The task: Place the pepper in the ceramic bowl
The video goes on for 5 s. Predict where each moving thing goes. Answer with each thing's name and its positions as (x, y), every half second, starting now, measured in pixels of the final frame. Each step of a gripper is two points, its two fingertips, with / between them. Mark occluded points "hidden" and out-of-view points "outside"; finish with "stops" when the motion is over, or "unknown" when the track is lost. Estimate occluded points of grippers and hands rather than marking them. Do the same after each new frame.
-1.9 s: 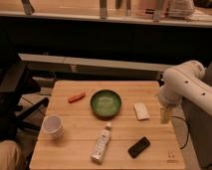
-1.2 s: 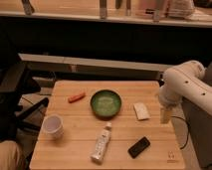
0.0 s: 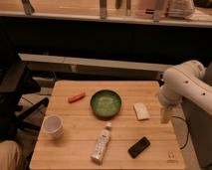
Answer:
robot's right gripper: (164, 122)/(157, 98) (156, 119)/(149, 96) (147, 116)/(139, 92) (135, 111)/(126, 89) (130, 108)/(119, 87) (123, 105)/(110, 85) (117, 102)/(103, 84) (114, 101)/(99, 83) (110, 100)/(95, 83) (109, 99)/(92, 83) (106, 99)/(89, 84)

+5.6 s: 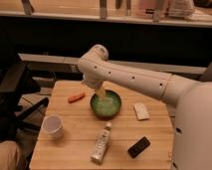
robot's right gripper: (101, 99)/(84, 85) (98, 98)/(80, 86) (96, 97)/(78, 86) (94, 98)/(75, 87) (92, 97)/(74, 88) (89, 97)/(71, 89) (88, 99)/(70, 91) (88, 100)/(70, 94) (88, 101)/(71, 95) stops

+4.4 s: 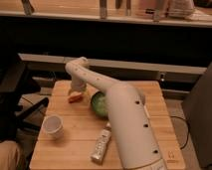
red pepper: (77, 98) (77, 98) (77, 98) (77, 98) (82, 98) (87, 96) (93, 95) (98, 95) (103, 95) (107, 96) (109, 96)
green ceramic bowl: (106, 104) (106, 104) (106, 104) (106, 104) (106, 104) (106, 104) (109, 105) (111, 106) (112, 106) stops
robot's right gripper: (88, 102)/(71, 96) (88, 102)/(71, 96) (86, 102)/(74, 98) (82, 101)/(79, 99) (85, 99)/(84, 99) (89, 96)/(88, 95) (96, 95)/(95, 94) (102, 95)/(101, 94) (106, 96)/(105, 95) (110, 96)/(109, 96) (112, 97)/(111, 96)

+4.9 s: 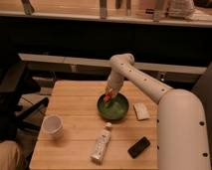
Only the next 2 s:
red pepper: (109, 96) (110, 97) (112, 97) (113, 98) (114, 98)
robot's right gripper: (111, 97)/(110, 96) (113, 98)/(111, 96) (116, 99)/(111, 96) (122, 102)/(107, 92) (123, 102)/(107, 92)

